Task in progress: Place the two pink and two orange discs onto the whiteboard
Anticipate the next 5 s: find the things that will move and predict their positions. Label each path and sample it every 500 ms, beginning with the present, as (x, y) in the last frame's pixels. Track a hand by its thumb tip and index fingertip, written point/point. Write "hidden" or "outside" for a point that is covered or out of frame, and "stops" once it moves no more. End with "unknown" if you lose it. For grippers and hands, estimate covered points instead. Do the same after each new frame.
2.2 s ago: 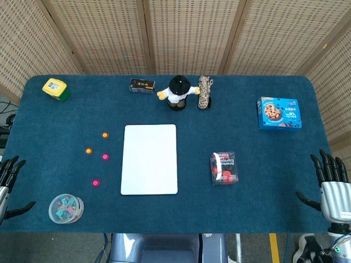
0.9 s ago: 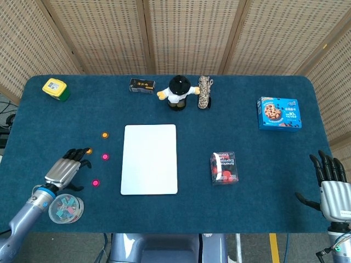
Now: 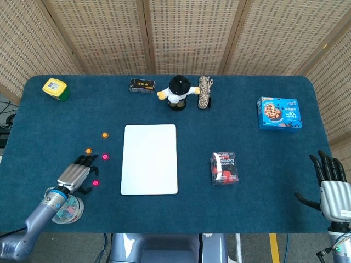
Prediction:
pink disc: (95, 182) (95, 182) (95, 182) (102, 179) (123, 174) (137, 178) stops
pink disc: (105, 157) (105, 157) (105, 157) (105, 157) hidden (105, 157) (105, 157) (105, 157) (105, 157) (117, 160) (146, 169)
left robot hand: (92, 188)/(97, 175) (93, 187)/(100, 176) (94, 188)/(98, 179) (101, 184)/(104, 175) (118, 177)/(126, 161) (121, 173)/(131, 148) (100, 162)/(105, 149) (101, 161)/(105, 152) (103, 162)/(106, 153) (115, 165)/(119, 156) (144, 175)/(150, 163)

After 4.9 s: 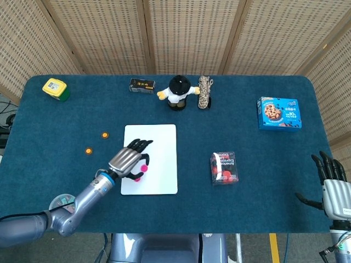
pink disc: (144, 168) (158, 176) stops
orange disc: (88, 151) (88, 151) (88, 151) (88, 151) (88, 151) (89, 151) (96, 151) (114, 153) (134, 162) (138, 164) (138, 164)
left robot hand: (143, 173)/(147, 164) (154, 184)/(168, 160) (122, 162)/(127, 150) (84, 154)/(87, 143) (83, 155)/(85, 145) (86, 154)/(88, 145) (94, 156)/(97, 147) (111, 157)/(114, 149) (130, 167)/(136, 154) (117, 154)/(124, 135) (100, 141)/(103, 130)

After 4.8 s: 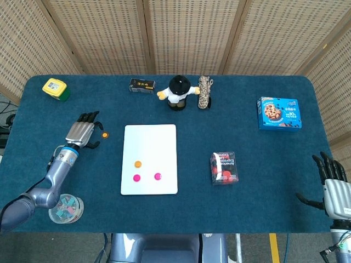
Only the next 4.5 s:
orange disc: (105, 135) (105, 135) (105, 135) (106, 136) (125, 144) (148, 156) (154, 160) stops
left robot hand: (99, 142)/(103, 130) (102, 141)/(105, 130) (103, 140)/(106, 131) (105, 140)/(107, 132) (123, 149)/(126, 140) (145, 160)/(149, 152) (152, 164)/(155, 156) (152, 164)/(159, 151) (128, 164)/(135, 136) (109, 164)/(114, 126)

